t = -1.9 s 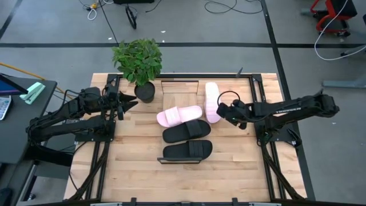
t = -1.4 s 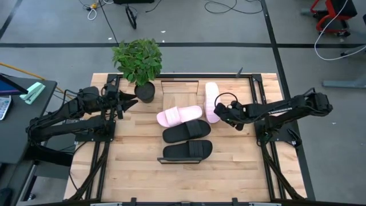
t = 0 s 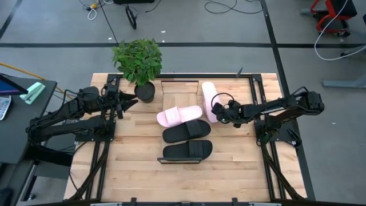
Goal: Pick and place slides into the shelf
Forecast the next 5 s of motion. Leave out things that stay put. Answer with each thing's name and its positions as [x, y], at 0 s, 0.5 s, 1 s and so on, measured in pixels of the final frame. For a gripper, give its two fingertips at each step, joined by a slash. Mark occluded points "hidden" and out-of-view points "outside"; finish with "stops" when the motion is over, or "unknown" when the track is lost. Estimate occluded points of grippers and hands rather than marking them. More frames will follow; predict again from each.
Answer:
pink slide sandal: [212, 102] [219, 102] [222, 91] [214, 98] [206, 102] [198, 106] [193, 107] [193, 101] [192, 98] [189, 96] [184, 95]
robot's left gripper: [137, 97]/[138, 101] [137, 96]/[138, 100] [137, 94]/[138, 100] [149, 93]/[150, 103] [161, 96]/[162, 105] [173, 97]/[173, 103] [177, 97]/[177, 104] [177, 98]/[177, 106] [179, 101]/[179, 108] [180, 107]/[180, 115] [184, 107]/[184, 115]
robot's right gripper: [220, 112]/[222, 113] [226, 109]/[226, 109] [234, 99]/[235, 99] [229, 102]/[229, 103] [220, 106]/[221, 107] [213, 110]/[213, 110] [208, 110]/[209, 111] [208, 106]/[208, 106] [207, 100]/[208, 100] [198, 100]/[198, 100] [191, 99]/[192, 99]

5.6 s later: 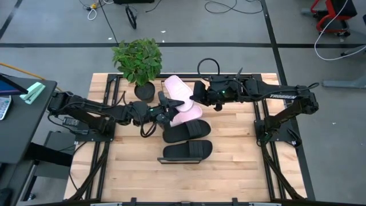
pink slide sandal: [179, 93] [178, 95] [177, 97] [179, 88] [186, 91] [184, 100] [179, 102] [174, 104] [182, 97] [190, 98] [186, 95]
robot's left gripper: [184, 103]/[184, 108] [184, 104]/[184, 107] [182, 101]/[183, 103] [175, 85]/[176, 87] [180, 75]/[182, 76] [169, 88]/[170, 88] [159, 101]/[160, 100] [153, 97]/[153, 97] [161, 92]/[161, 91] [170, 91]/[171, 90] [168, 89]/[169, 88]
robot's right gripper: [191, 97]/[191, 98] [191, 96]/[192, 96] [189, 93]/[194, 95] [208, 84]/[214, 84] [226, 87]/[232, 84] [230, 89]/[236, 85] [229, 89]/[236, 86] [229, 88]/[236, 87] [231, 83]/[239, 81] [236, 80]/[243, 77] [236, 79]/[243, 76]

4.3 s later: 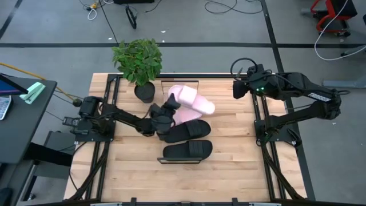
pink slide sandal: [191, 100] [187, 96] [185, 94] [184, 93] [183, 91] [181, 92] [182, 93] [183, 95] stops
robot's left gripper: [171, 93]/[172, 93] [169, 89]/[170, 89] [168, 89]/[169, 88] [167, 87]/[168, 87] [166, 86]/[167, 85] [164, 86]/[167, 84] [164, 87]/[169, 85] [166, 91]/[171, 89] [161, 95]/[165, 93] [159, 97]/[163, 95] [160, 101]/[164, 100]
robot's right gripper: [233, 82]/[241, 79] [237, 79]/[244, 75] [236, 79]/[243, 76] [235, 80]/[242, 77] [234, 81]/[241, 78] [234, 82]/[241, 78] [234, 82]/[241, 78] [233, 82]/[240, 79] [233, 83]/[240, 79] [233, 83]/[240, 80] [230, 92]/[235, 86]

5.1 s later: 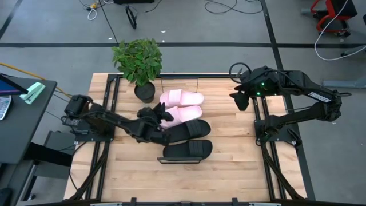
robot's left gripper: [160, 102]/[164, 102] [164, 105]/[164, 105] [180, 112]/[180, 112] [172, 118]/[172, 118] [159, 121]/[159, 121] [149, 122]/[149, 122] [146, 120]/[146, 121] [146, 124]/[146, 124] [148, 122]/[148, 122] [145, 119]/[145, 119] [146, 119]/[146, 120]
robot's right gripper: [230, 95]/[234, 89] [228, 112]/[227, 106] [221, 110]/[220, 107] [215, 114]/[215, 114] [201, 117]/[201, 116] [200, 116]/[200, 116] [205, 123]/[205, 123] [199, 125]/[199, 124] [191, 117]/[191, 116] [191, 117]/[191, 117] [192, 121]/[192, 121]

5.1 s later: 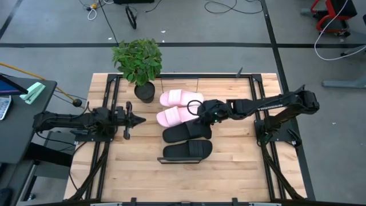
robot's right gripper: [193, 123]/[193, 123] [201, 122]/[201, 122] [217, 121]/[217, 121] [220, 123]/[220, 123] [221, 123]/[221, 123] [224, 126]/[224, 126] [228, 121]/[228, 121] stops

